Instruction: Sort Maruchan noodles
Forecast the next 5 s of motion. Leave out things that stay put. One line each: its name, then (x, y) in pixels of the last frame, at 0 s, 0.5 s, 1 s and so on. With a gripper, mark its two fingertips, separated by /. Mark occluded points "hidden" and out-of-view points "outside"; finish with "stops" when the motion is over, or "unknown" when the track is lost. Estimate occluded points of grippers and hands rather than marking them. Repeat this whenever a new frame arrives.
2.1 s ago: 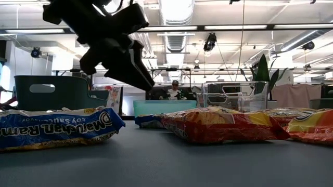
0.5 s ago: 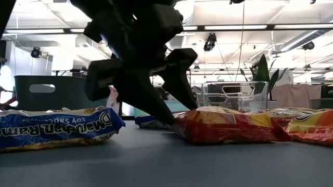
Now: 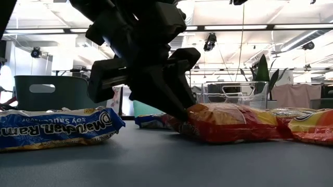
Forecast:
red ramen packet: (228, 123) (225, 121) (216, 124) stops
robot's left gripper: (193, 114)/(186, 118) (183, 108)/(183, 108) (172, 86)/(172, 86) (159, 90)/(159, 90) (160, 85)/(156, 89) (169, 110)/(163, 117) (164, 116)/(157, 124) (165, 122)/(157, 130) (164, 124)/(164, 125) (165, 105)/(165, 105) (160, 87)/(160, 87)

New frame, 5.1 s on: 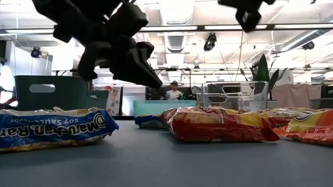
red ramen packet: (217, 125) (217, 125) (217, 125) (216, 125) (202, 125) (195, 125) (191, 125) (192, 125) (193, 125) (202, 106) (202, 84)
robot's left gripper: (159, 85)/(159, 85) (147, 69)/(147, 69) (133, 89)/(134, 83) (149, 117)/(151, 112) (152, 117)/(160, 97) (150, 129)/(162, 108) (166, 131)/(178, 111) (169, 127)/(177, 113) (169, 126)/(177, 113) (171, 105)/(177, 91) (173, 86)/(177, 73)
robot's right gripper: outside/(218, 2) (248, 55)/(249, 57) (261, 101)/(266, 105) (244, 120)/(244, 120) (231, 135)/(231, 135) (225, 138)/(225, 138) (221, 137)/(221, 137) (221, 137)/(221, 137) (223, 134)/(225, 134) (226, 99)/(231, 104) (222, 60)/(226, 68)

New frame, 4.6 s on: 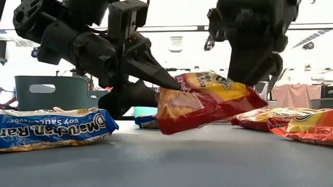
red ramen packet: (204, 101) (201, 80) (192, 65) (174, 57) (165, 55) (162, 60) (165, 81) (169, 89) (170, 93) (169, 99) (169, 105)
robot's left gripper: (172, 103)/(177, 90) (173, 78)/(176, 65) (165, 64)/(167, 56) (151, 54)/(153, 48) (146, 55)/(149, 52) (151, 55)/(152, 55) (156, 75)/(157, 77) (160, 81)/(161, 83) (160, 87)/(162, 88) (160, 88)/(164, 90) (158, 85)/(162, 86)
robot's right gripper: (226, 90)/(230, 95) (223, 58)/(227, 66) (223, 56)/(226, 64) (216, 34)/(219, 42) (210, 25)/(212, 30) (209, 37)/(211, 39) (212, 33)/(214, 36) (211, 28)/(213, 31) stops

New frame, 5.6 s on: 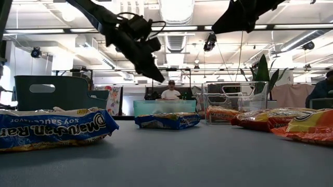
robot's left gripper: (163, 81)/(163, 80) (162, 100)/(162, 100) (163, 99)/(164, 99) (167, 110)/(168, 110) (171, 96)/(172, 96) (162, 58)/(163, 57) (138, 33)/(138, 31) (132, 33)/(132, 31) (134, 32)/(134, 31) (119, 14)/(118, 13) (113, 17)/(112, 16)
robot's right gripper: (211, 29)/(213, 32) (211, 29)/(213, 31) (211, 29)/(213, 31) (211, 29)/(213, 31) (211, 29)/(213, 31) (210, 27)/(212, 30) (192, 19)/(195, 27) (200, 63)/(205, 66) (181, 68)/(187, 72) (162, 51)/(170, 57) (146, 68)/(154, 72)

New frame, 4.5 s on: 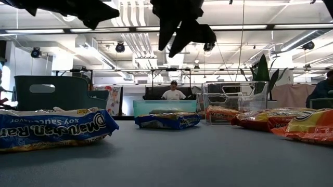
blue ramen packet: (168, 121) (168, 121) (168, 121) (168, 121) (168, 121) (168, 121) (166, 118) (151, 95) (148, 97) (153, 121) (153, 126)
robot's left gripper: (119, 14)/(118, 13) (113, 17)/(112, 16) (113, 18)/(112, 16) (113, 18)/(112, 16) (113, 18)/(112, 17) (113, 18)/(112, 17) (114, 16)/(113, 14) (114, 17)/(113, 15) (113, 22)/(96, 14) (128, 57)/(113, 50) (131, 78)/(120, 72)
robot's right gripper: (162, 51)/(170, 57) (146, 68)/(154, 72) (152, 95)/(159, 96) (154, 106)/(159, 105) (150, 109)/(153, 105) (159, 124)/(162, 118) (158, 118)/(158, 118) (150, 72)/(150, 72) (145, 44)/(145, 44) (151, 47)/(151, 47) (179, 74)/(179, 74)

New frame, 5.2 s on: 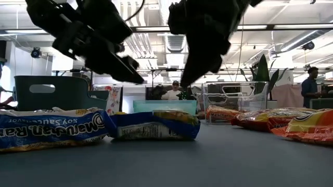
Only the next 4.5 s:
robot's left gripper: (142, 82)/(133, 77) (132, 94)/(123, 86) (134, 91)/(127, 86) (136, 85)/(129, 78) (139, 82)/(133, 75) (136, 93)/(129, 88) (135, 92)/(127, 87) (146, 82)/(138, 78) (168, 100)/(162, 101) (167, 113)/(163, 115)
robot's right gripper: (182, 87)/(182, 87) (195, 89)/(195, 89) (188, 76)/(188, 76) (190, 64)/(190, 64) (167, 97)/(167, 97) (159, 121)/(159, 121) (195, 120)/(195, 120) (215, 116)/(215, 116) (225, 122)/(225, 122) (199, 117)/(199, 117)

